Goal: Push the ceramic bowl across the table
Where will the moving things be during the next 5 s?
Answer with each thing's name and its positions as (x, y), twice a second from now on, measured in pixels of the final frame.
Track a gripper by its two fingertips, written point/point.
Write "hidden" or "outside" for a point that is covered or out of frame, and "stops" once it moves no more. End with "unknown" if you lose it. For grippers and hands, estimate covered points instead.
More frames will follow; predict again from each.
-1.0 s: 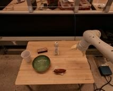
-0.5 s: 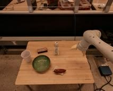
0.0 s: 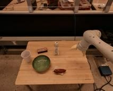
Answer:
green ceramic bowl: (41, 64) (41, 64) (41, 64) (41, 64) (41, 64) (41, 64) (41, 64) (43, 63) (50, 61) (60, 60) (70, 61)
dark red pepper: (60, 71) (60, 71) (60, 71) (60, 71) (60, 71) (60, 71) (60, 71) (60, 71) (60, 71) (63, 73) (64, 73)
white napkin: (59, 71) (59, 71) (59, 71) (59, 71) (59, 71) (59, 71) (59, 71) (59, 71) (60, 71) (63, 73) (64, 73)
robot's right gripper: (82, 55)/(71, 50) (82, 55)/(71, 50) (82, 55)/(71, 50) (68, 56)/(56, 53) (58, 58)/(45, 56) (49, 57)/(41, 56) (42, 59)/(40, 59) (45, 61)/(45, 61) (55, 60)/(54, 60) (64, 60)/(64, 60) (74, 64)/(73, 63)

